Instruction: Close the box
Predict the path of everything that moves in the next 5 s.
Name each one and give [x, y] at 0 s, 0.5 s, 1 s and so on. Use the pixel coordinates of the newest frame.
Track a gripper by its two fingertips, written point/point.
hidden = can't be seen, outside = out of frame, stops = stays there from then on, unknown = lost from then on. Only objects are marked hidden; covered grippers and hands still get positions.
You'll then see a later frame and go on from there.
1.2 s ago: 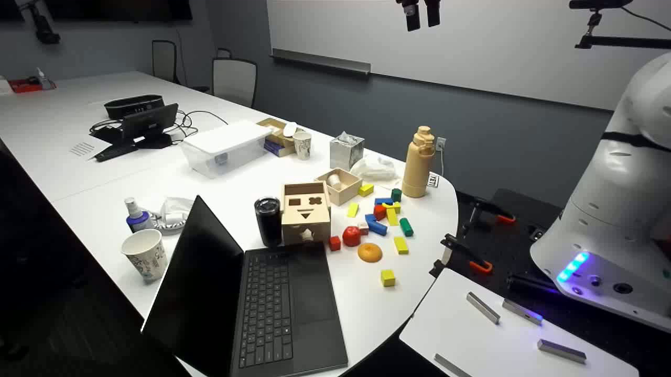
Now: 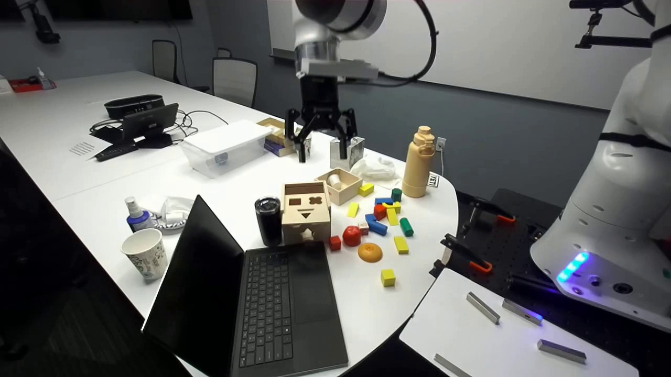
gripper: [341, 159]/[304, 162] [325, 228]/[287, 230] [317, 251]/[281, 249] [320, 232]/[287, 231] [330, 226]/[299, 228] [335, 226]/[305, 229] [344, 224]/[316, 228] [346, 212]/[318, 217] [340, 209]/[312, 213] [313, 189]/[279, 191] [314, 159]/[276, 161]

